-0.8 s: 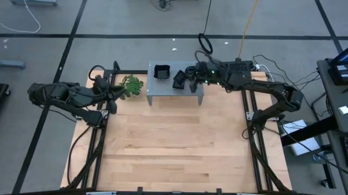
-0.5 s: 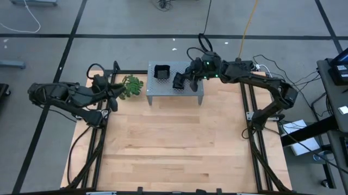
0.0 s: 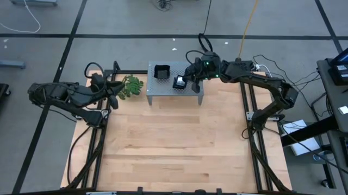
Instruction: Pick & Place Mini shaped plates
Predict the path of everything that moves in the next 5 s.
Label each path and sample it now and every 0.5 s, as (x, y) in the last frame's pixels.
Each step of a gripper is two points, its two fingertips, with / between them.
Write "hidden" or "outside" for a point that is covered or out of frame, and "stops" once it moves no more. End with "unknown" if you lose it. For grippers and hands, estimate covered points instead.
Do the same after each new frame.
robot's left gripper: (124, 82)/(126, 84) (124, 82)/(126, 84) (124, 82)/(126, 84) (123, 82)/(125, 84) (119, 78)/(121, 81) (117, 77)/(118, 80) (108, 75)/(109, 77) (106, 75)/(107, 77) (109, 79)/(110, 81) (131, 96)/(131, 98) (134, 106)/(133, 108)
robot's right gripper: (183, 77)/(183, 77) (180, 78)/(180, 77) (180, 78)/(180, 77) (183, 77)/(184, 73) (204, 78)/(205, 73) (218, 81)/(219, 77) (221, 84)/(222, 80) (222, 86)/(223, 83) stops

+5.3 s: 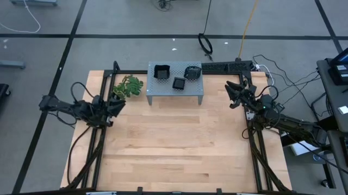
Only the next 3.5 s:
robot's left gripper: (126, 102)/(125, 105) (124, 96)/(124, 98) (133, 105)/(133, 108) stops

